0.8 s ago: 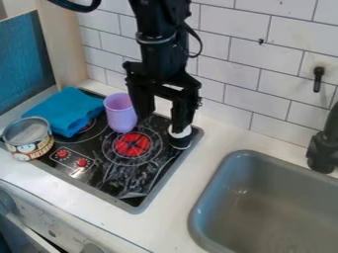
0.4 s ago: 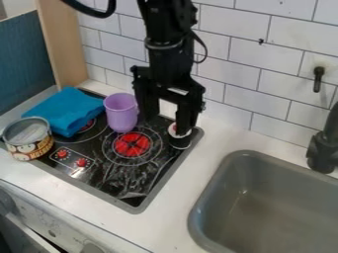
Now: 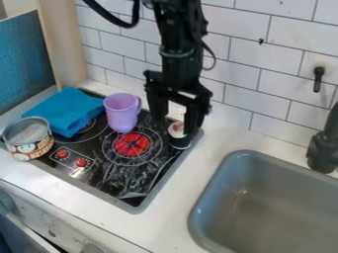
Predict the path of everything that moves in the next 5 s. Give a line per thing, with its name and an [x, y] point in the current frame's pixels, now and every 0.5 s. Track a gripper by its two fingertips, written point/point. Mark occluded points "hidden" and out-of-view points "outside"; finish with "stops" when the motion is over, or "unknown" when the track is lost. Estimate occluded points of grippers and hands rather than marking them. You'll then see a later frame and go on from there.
black and white toy sushi roll: [180, 136] [179, 135] [180, 134] [180, 134] [175, 134] [169, 135] [163, 147] [127, 156] [113, 149] [98, 142] [84, 134]
black robot gripper: [160, 121]/[190, 135] [162, 127]/[192, 140] [165, 133]/[193, 146] [165, 139]/[193, 151] [161, 136]/[187, 148] [155, 137]/[179, 148] [146, 152]/[173, 160] [110, 160]/[139, 167] [96, 153]/[124, 160] [82, 145]/[108, 153] [68, 138]/[92, 146]

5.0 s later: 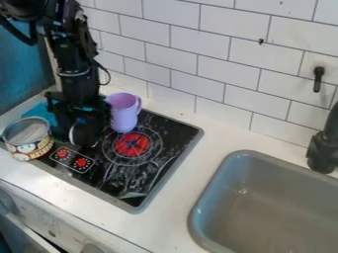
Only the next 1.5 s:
black and white toy sushi roll: [84, 134] [89, 137] [92, 137] [92, 137]
black robot gripper: [68, 138]/[92, 146] [72, 139]/[98, 147] [70, 133]/[101, 141] [57, 118]/[93, 131]

